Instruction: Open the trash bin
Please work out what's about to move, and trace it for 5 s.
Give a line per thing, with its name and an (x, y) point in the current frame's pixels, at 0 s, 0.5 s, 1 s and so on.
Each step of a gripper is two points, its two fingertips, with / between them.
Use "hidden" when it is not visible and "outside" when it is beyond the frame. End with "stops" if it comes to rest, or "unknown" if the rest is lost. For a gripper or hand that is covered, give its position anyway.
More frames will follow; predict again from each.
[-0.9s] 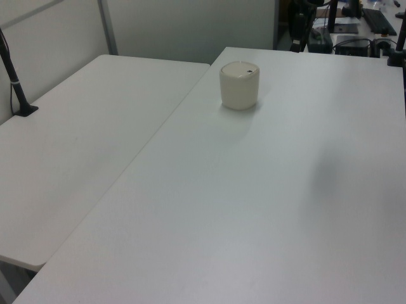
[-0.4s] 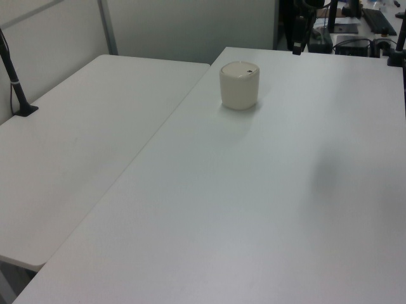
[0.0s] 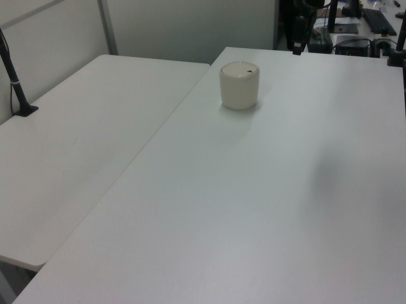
gripper: (305, 42)/(297, 54) (305, 42)/(297, 54) (305, 42)/(297, 54) (304, 43)/(297, 54) (272, 41)/(271, 43) (244, 43)/(244, 43) (243, 55)/(243, 55) (245, 69)/(245, 69) (244, 71)/(244, 71) (246, 60)/(246, 60) (260, 42)/(256, 43)

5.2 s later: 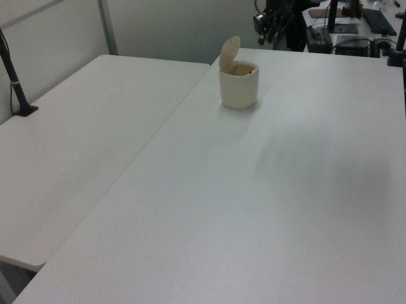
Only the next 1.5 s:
gripper: (269, 42)/(262, 43) (303, 38)/(281, 47) (303, 44)/(289, 57) unknown

